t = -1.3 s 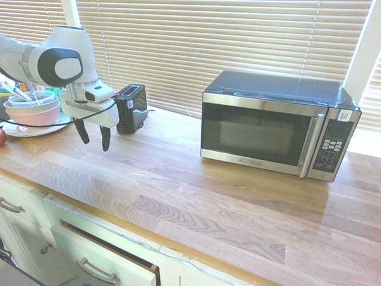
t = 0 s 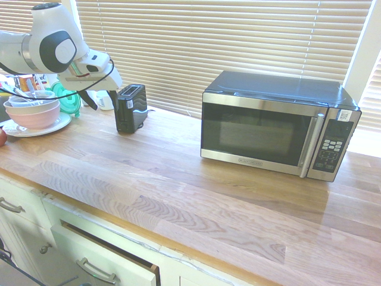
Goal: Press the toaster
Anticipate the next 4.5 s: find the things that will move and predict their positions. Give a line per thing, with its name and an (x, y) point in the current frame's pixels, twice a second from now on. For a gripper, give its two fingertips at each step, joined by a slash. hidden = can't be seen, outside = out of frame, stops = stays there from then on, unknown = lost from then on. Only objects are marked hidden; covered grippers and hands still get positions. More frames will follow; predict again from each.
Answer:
gripper: (117, 108)/(97, 107) (122, 98)/(103, 99) (124, 95)/(105, 95) (122, 96)/(111, 96) (118, 94)/(115, 94) (122, 92)/(122, 92) (123, 96)/(123, 96) (122, 101)/(122, 101) (121, 109)/(121, 109) (120, 111)/(120, 111)

